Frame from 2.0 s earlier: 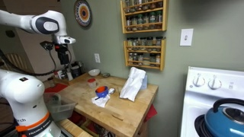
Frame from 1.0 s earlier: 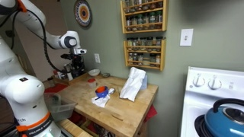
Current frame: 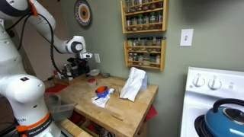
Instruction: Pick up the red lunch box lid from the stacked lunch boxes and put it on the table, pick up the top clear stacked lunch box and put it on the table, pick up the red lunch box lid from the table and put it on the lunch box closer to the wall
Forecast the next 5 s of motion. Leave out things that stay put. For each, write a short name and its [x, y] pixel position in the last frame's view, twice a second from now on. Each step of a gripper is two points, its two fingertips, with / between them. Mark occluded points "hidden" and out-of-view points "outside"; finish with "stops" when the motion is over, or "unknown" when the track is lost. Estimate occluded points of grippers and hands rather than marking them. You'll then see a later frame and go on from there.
red lunch box lid: [91, 80] [91, 80] [91, 80] [91, 80] [91, 80] [91, 80] [91, 80] [91, 80] [91, 79] [90, 76] [84, 77]
gripper: [88, 77]/[83, 75] [90, 80]/[85, 78] [92, 81]/[87, 79] [94, 82]/[88, 80] [94, 82]/[89, 80] [93, 82]/[89, 80] [93, 82]/[89, 80] [94, 81]/[89, 80] [94, 80]/[90, 79] [93, 77]/[88, 76] [85, 79]/[81, 77]

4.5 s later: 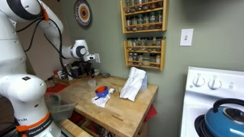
red lunch box lid: [90, 76] [84, 77] [83, 80] [82, 83] stops
gripper: [93, 78]/[89, 76] [86, 78]/[81, 77] [83, 83]/[79, 81] [83, 83]/[79, 81] [86, 78]/[81, 75] [93, 77]/[88, 74] [93, 79]/[89, 77] [92, 80]/[89, 79] [91, 81]/[89, 80] [90, 81]/[90, 81] [90, 78]/[90, 78]

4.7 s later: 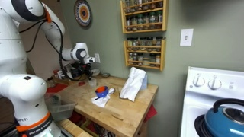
small clear lunch box: [92, 81] [93, 79] [93, 77] [90, 84] [87, 90] [86, 92] stops
gripper: [90, 80]/[90, 80] [91, 77]/[91, 77] [91, 74]/[91, 74] [89, 80]/[88, 80] [84, 88]/[84, 88] [85, 88]/[83, 86] [78, 80]/[76, 77] [78, 79]/[76, 76] [78, 80]/[75, 76] [79, 83]/[76, 80] [83, 85]/[80, 82]

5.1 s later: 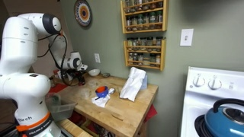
red lunch box lid: [82, 84] [81, 83] [83, 80] [86, 76] [87, 76] [89, 78] [91, 79] [91, 80] stops
gripper: [83, 85]/[80, 82] [83, 84]/[81, 82] [85, 81]/[83, 79] [90, 77]/[86, 75] [90, 77]/[86, 75] [93, 77]/[89, 76] [95, 80]/[90, 78] [95, 81]/[90, 80] stops

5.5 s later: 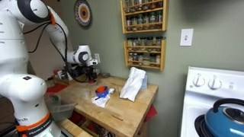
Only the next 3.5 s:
gripper: [95, 82]/[90, 80] [95, 82]/[91, 80] [96, 82]/[91, 80] [96, 81]/[91, 80] [96, 81]/[91, 79] [94, 78]/[88, 76] [91, 68]/[85, 67] [90, 62]/[83, 62]

